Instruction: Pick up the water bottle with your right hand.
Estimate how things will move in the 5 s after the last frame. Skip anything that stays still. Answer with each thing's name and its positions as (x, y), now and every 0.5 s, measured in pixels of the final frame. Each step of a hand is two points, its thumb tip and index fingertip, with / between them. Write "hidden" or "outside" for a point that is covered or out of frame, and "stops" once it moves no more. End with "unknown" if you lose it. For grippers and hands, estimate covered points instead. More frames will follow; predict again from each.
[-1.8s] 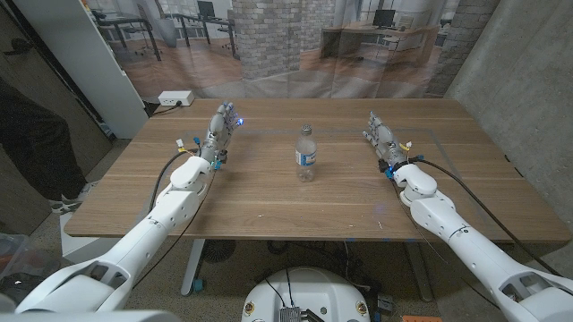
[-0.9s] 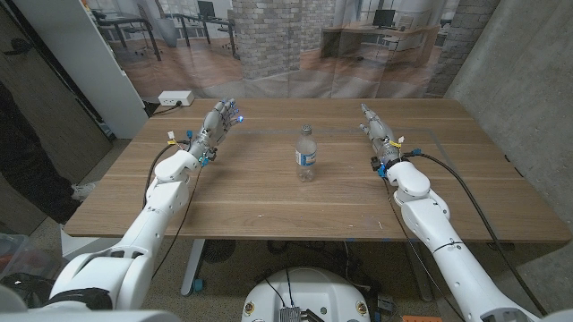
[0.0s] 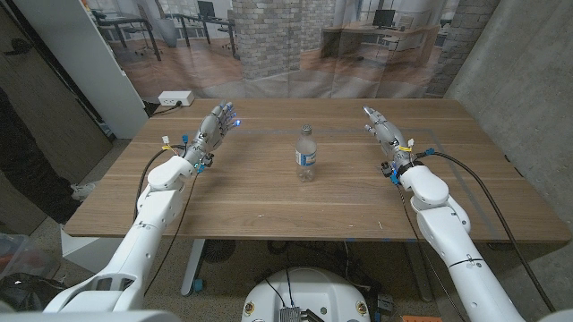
right robot hand: (366, 126)/(364, 107) (365, 131)/(359, 115) (352, 123)/(364, 118) (345, 128)/(360, 119) (338, 133)/(356, 120) (331, 135)/(351, 118) (325, 137)/(347, 117) (319, 141)/(342, 117) (313, 144)/(336, 119) (308, 148)/(329, 120) (302, 150)/(325, 120)

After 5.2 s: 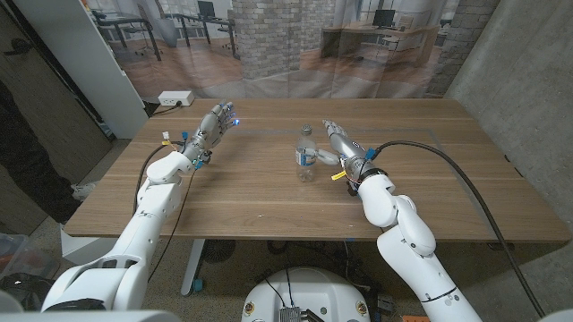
clear plastic water bottle: (306, 156) (306, 156) (306, 156) (306, 156) (305, 156) (304, 155) (304, 153) (305, 149) (305, 147) (305, 142) (305, 137)
right robot hand: (300, 150)/(323, 121) (293, 151)/(318, 123) (290, 151)/(316, 123) (288, 151)/(312, 124) (286, 151)/(307, 126) (289, 152)/(305, 129) (293, 154)/(305, 133) (296, 152)/(304, 134) (296, 149)/(304, 132) (296, 145)/(304, 128) (297, 140)/(304, 123)

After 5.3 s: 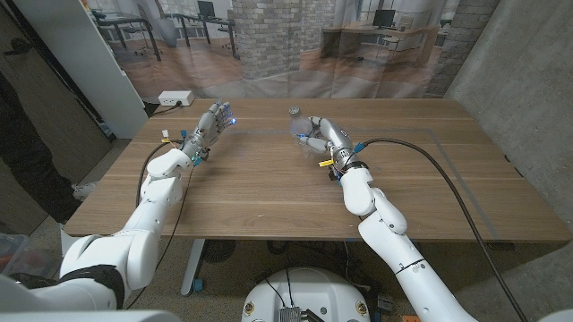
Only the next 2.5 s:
clear plastic water bottle: (304, 134) (304, 128) (304, 122) (305, 116) (305, 111) (305, 107)
right robot hand: (297, 137)/(304, 120) (298, 131)/(304, 114) (298, 126)/(304, 107) (298, 120)/(305, 101) (298, 115)/(306, 96) (298, 112)/(307, 92)

